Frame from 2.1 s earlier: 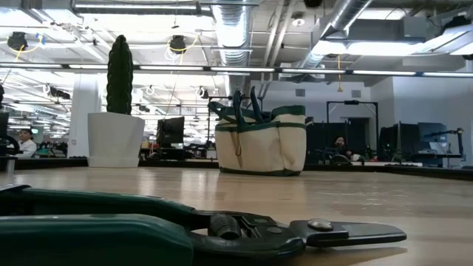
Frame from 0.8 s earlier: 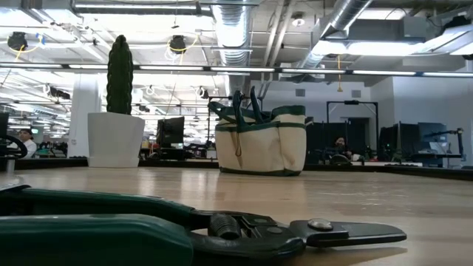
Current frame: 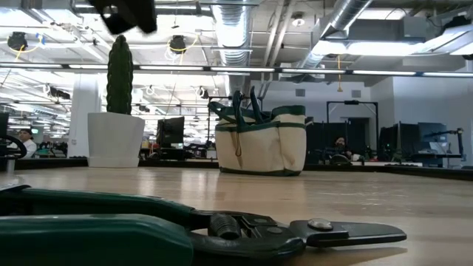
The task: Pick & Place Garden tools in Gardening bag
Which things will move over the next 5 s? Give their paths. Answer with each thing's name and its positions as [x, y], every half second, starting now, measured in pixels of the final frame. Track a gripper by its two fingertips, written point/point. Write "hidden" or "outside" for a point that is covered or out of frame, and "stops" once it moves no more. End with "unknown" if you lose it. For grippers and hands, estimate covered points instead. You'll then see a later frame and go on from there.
green-handled pruning shears: [177, 229] [177, 229] [177, 229] [171, 231] [162, 229] [249, 191] [275, 178] [281, 182] stops
robot's left gripper: [152, 27]/[150, 22] [186, 61]/[182, 17] [133, 167]/[118, 145] [105, 227]/[83, 225] [138, 228]/[131, 230] [199, 203]/[207, 206] [223, 192]/[233, 193] [227, 175]/[237, 174] [241, 112]/[247, 102] [229, 89]/[221, 85] [206, 36]/[196, 22]

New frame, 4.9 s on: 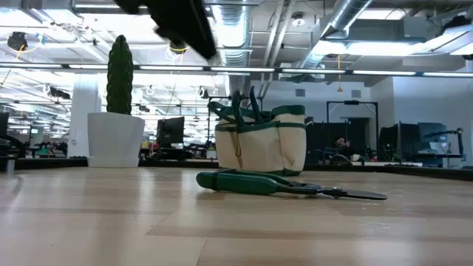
cream and green gardening bag: [260, 140] [260, 140] [260, 140] [260, 140] [260, 140] [260, 140] [260, 140] [260, 140] [251, 140] [245, 140] [241, 139]
robot's left gripper: [216, 60]/[206, 50] outside [206, 25]/[208, 19] [219, 61]/[222, 58] [223, 71]/[223, 70] [227, 79]/[227, 79] [234, 96]/[234, 96] [237, 113]/[237, 113] [226, 119]/[226, 119] [235, 113]/[235, 112] [230, 98]/[230, 98]
robot's right gripper: outside outside outside [295, 7]/[295, 7] [261, 63]/[261, 63] [249, 103]/[249, 103] [248, 106]/[248, 106] [266, 129]/[266, 129] [278, 140]/[278, 140] [271, 135]/[271, 135] [275, 127]/[275, 127]

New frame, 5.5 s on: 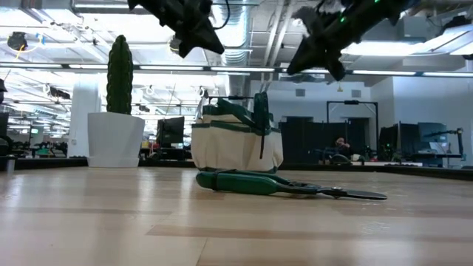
robot's left gripper: [223, 50]/[223, 50] [219, 57]/[219, 57] [216, 83]/[216, 83] [213, 58]/[213, 58] [215, 40]/[215, 40] [203, 68]/[203, 68] [213, 69]/[213, 69] [200, 95]/[200, 95] [205, 136]/[205, 136] [207, 147]/[207, 147] [203, 148]/[203, 148]
robot's right gripper: [286, 73]/[286, 73] [288, 66]/[288, 66] [288, 60]/[288, 60] [297, 55]/[297, 55] [308, 83]/[308, 83] [306, 83]/[306, 83] [292, 85]/[292, 85] [276, 112]/[276, 112] [256, 121]/[256, 121] [252, 134]/[252, 134] [259, 143]/[259, 143]

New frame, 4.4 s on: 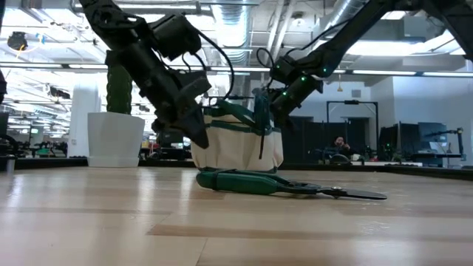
cream and green gardening bag: [237, 138] [241, 138] [245, 137] stops
robot's left gripper: [207, 145]/[207, 145] [203, 148]/[203, 148] [202, 147]/[202, 147] [205, 145]/[205, 145] [205, 123]/[205, 123] [210, 142]/[210, 142] [212, 139]/[212, 139] [214, 165]/[214, 165] [216, 154]/[216, 154] [209, 154]/[209, 154] [188, 114]/[188, 114]
robot's right gripper: [251, 133]/[251, 133] [257, 141]/[257, 141] [269, 125]/[269, 125] [282, 118]/[282, 118] [291, 124]/[291, 124] [283, 119]/[283, 119] [268, 135]/[268, 135] [278, 134]/[278, 134] [277, 126]/[277, 126] [281, 119]/[281, 119] [295, 92]/[295, 92]

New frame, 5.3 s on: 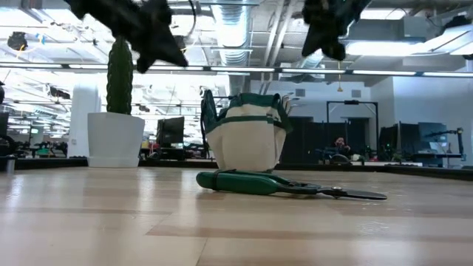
robot's left gripper: [187, 68]/[187, 68] [175, 20]/[175, 20] [161, 2]/[161, 2] outside outside outside outside outside outside stops
robot's right gripper: [302, 56]/[302, 56] [298, 27]/[298, 27] [290, 42]/[290, 42] [243, 34]/[243, 34] [238, 94]/[238, 94] [246, 115]/[249, 118] [244, 141]/[252, 148] [248, 167]/[256, 172] [247, 169]/[256, 173] [253, 173]/[261, 176] [258, 182]/[265, 184]

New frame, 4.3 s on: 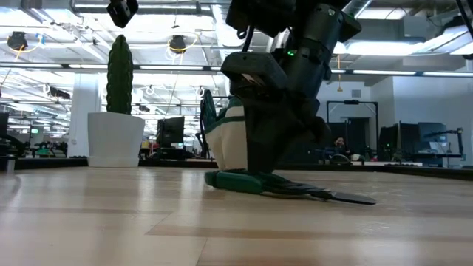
green-handled pruning shears: [282, 186] [286, 181] [290, 177] [283, 169] [256, 110] hidden hidden hidden hidden hidden hidden
robot's right gripper: [253, 171]/[261, 175] [258, 181]/[266, 185] [256, 180]/[259, 181] [253, 178]/[254, 179] [223, 127]/[224, 127] outside outside outside outside outside outside

